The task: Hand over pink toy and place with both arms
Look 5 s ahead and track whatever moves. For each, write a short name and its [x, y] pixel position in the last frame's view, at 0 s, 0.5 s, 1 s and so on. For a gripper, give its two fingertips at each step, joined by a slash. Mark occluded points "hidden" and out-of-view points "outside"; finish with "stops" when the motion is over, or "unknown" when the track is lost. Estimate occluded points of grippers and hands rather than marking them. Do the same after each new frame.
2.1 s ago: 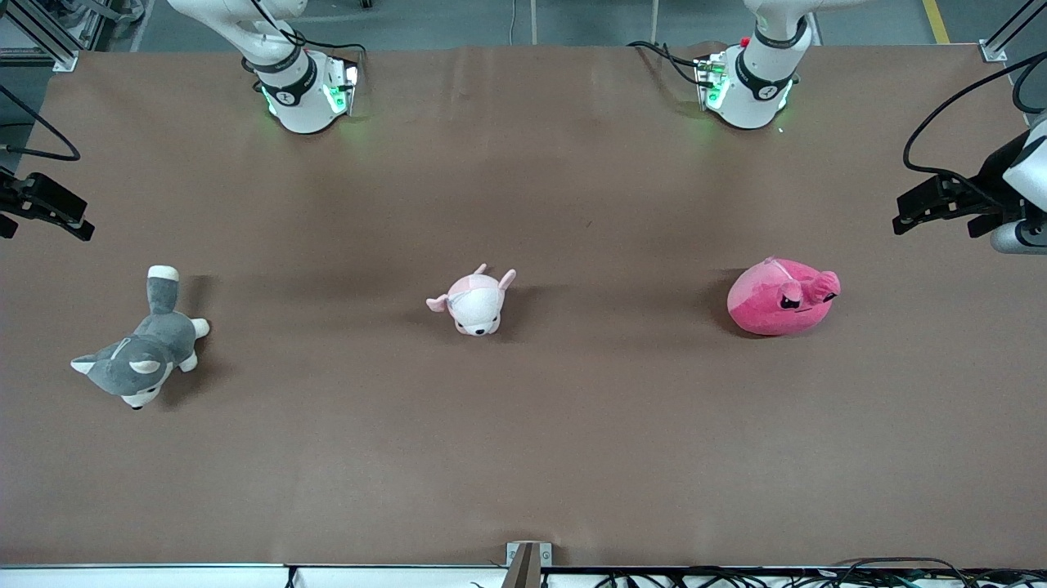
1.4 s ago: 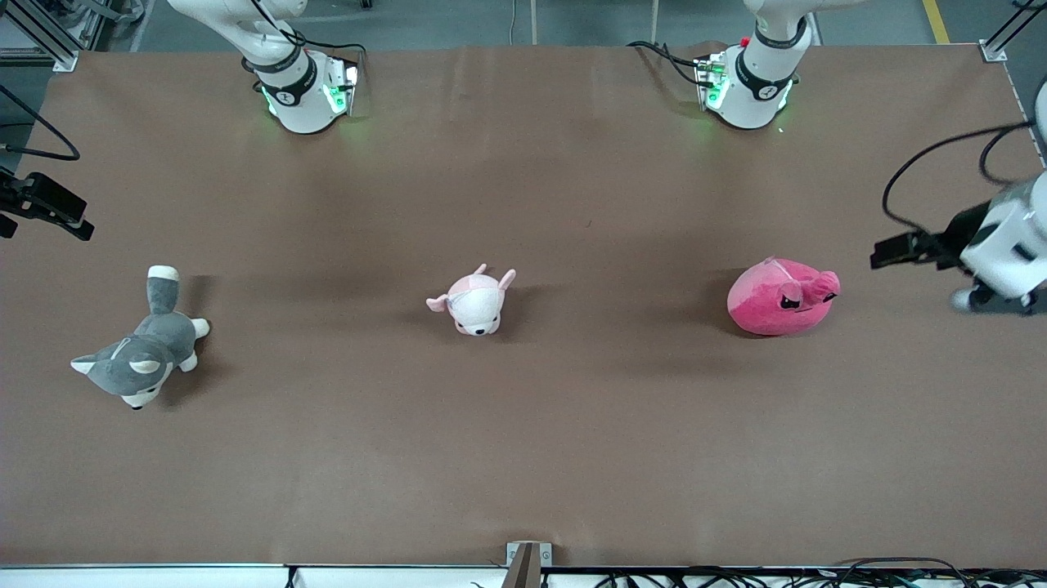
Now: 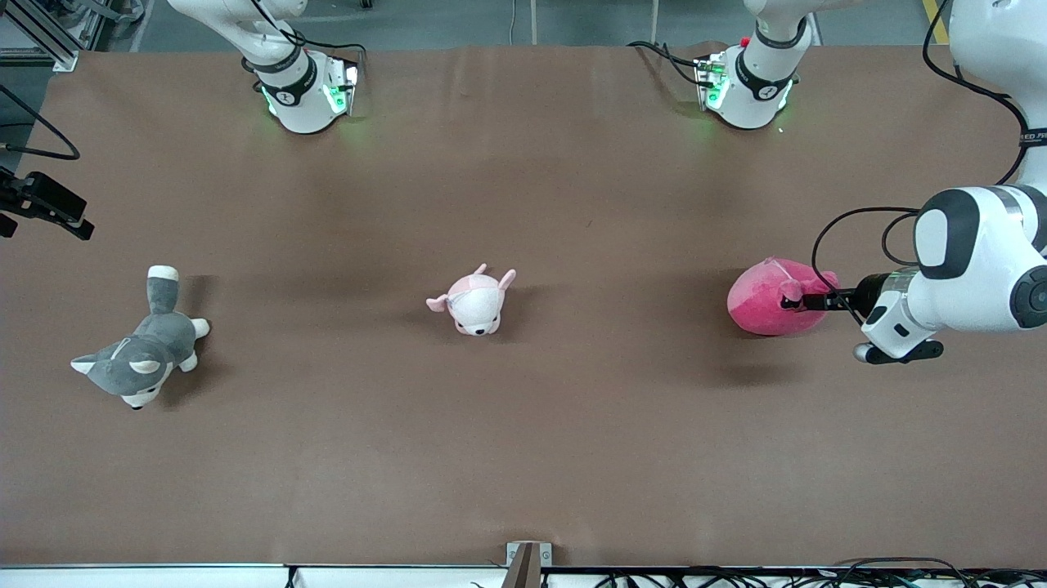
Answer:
round bright pink plush toy: [780, 297] [780, 297] [782, 297] [751, 281] [631, 253] [499, 224] [474, 222] [452, 239] stops
robot's left gripper: [809, 301]/[844, 297] [813, 289]/[837, 286] [823, 287]/[829, 286] [793, 265]/[799, 264] [650, 220]/[656, 218] [510, 182]/[516, 181] [479, 183]/[485, 182] [457, 194]/[463, 193] stops
robot's right gripper: [18, 232]/[89, 235] [18, 232]/[89, 234] [18, 231]/[89, 234] [17, 230]/[88, 233] [17, 228]/[88, 231] [62, 234]/[133, 227] [195, 245]/[228, 231] [296, 221]/[320, 206] [357, 207]/[383, 192] [380, 211]/[411, 195] [397, 218]/[430, 202]

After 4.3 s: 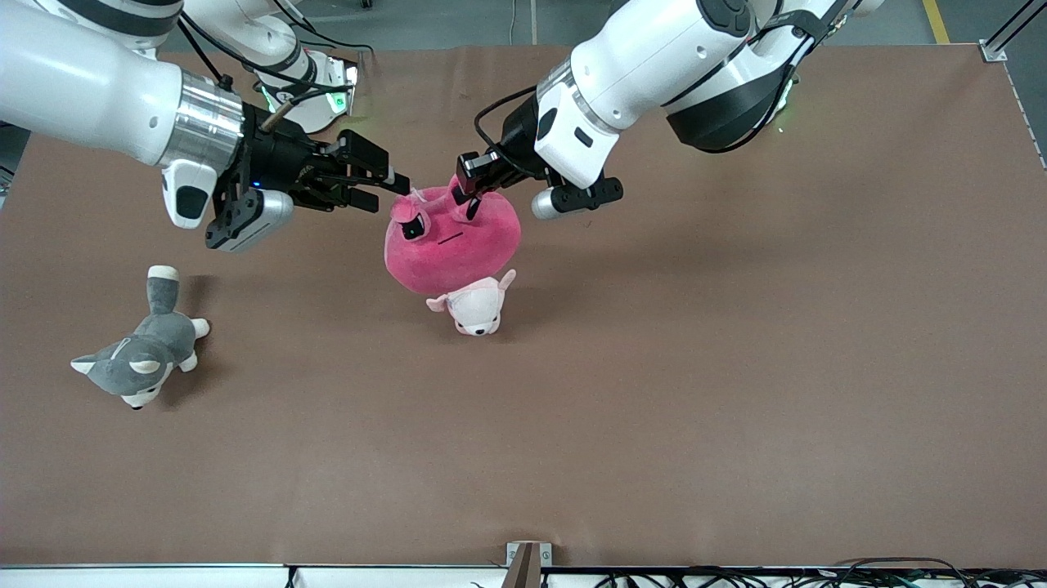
round bright pink plush toy: [452, 238] [452, 238] [452, 238] [452, 238] [448, 242] [410, 264] [332, 302] [308, 332] [284, 334] [294, 339] [305, 343]
robot's left gripper: [456, 199]/[462, 198] [456, 199]/[463, 198] [456, 199]/[463, 198] [456, 199]/[463, 198] [456, 199]/[463, 198] [450, 209]/[495, 202] [584, 271]/[637, 257] [793, 243]/[860, 237] [922, 246]/[992, 247] [917, 226]/[989, 227] [918, 228]/[991, 227]
robot's right gripper: [380, 205]/[409, 189] [392, 217]/[424, 201] [399, 228]/[431, 213] [412, 233]/[427, 226] [420, 229]/[425, 227] [409, 234]/[414, 232] [293, 295]/[297, 295] [265, 334]/[268, 335] [255, 333]/[257, 333] [277, 342]/[279, 342] [274, 350]/[275, 350]

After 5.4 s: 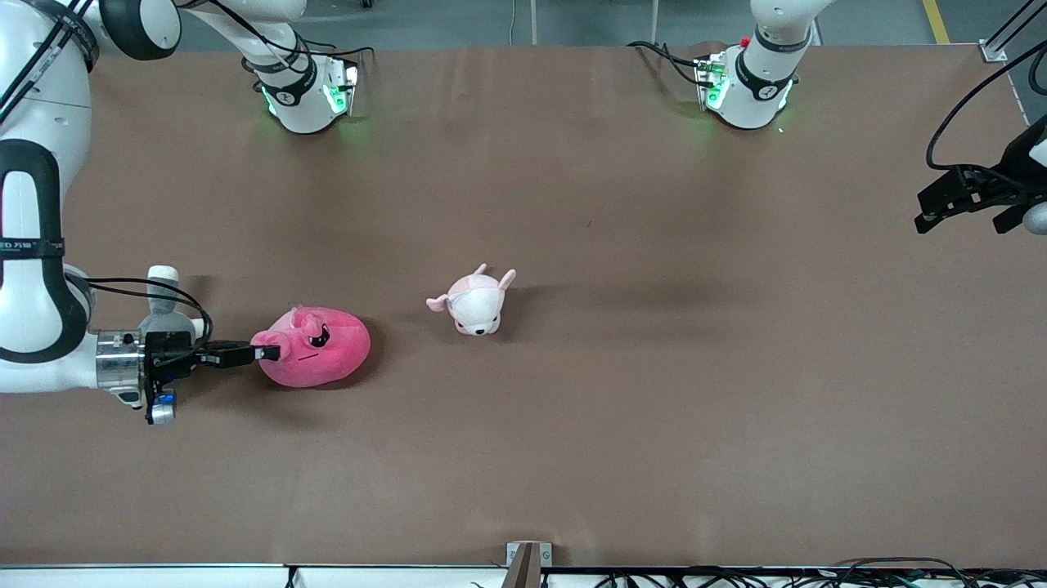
robot's left gripper: [921, 228]/[994, 227] [920, 228]/[993, 227] [917, 227]/[991, 227] [914, 225]/[988, 226] [901, 223]/[975, 226] [900, 222]/[974, 226] [901, 222]/[975, 226] stops
robot's right gripper: [279, 350]/[280, 351] [274, 351]/[275, 352] [250, 350]/[255, 355] [147, 327]/[178, 325] [54, 282]/[110, 283] outside/[61, 272] outside/[64, 270] outside/[62, 250] [10, 229]/[80, 234] stops

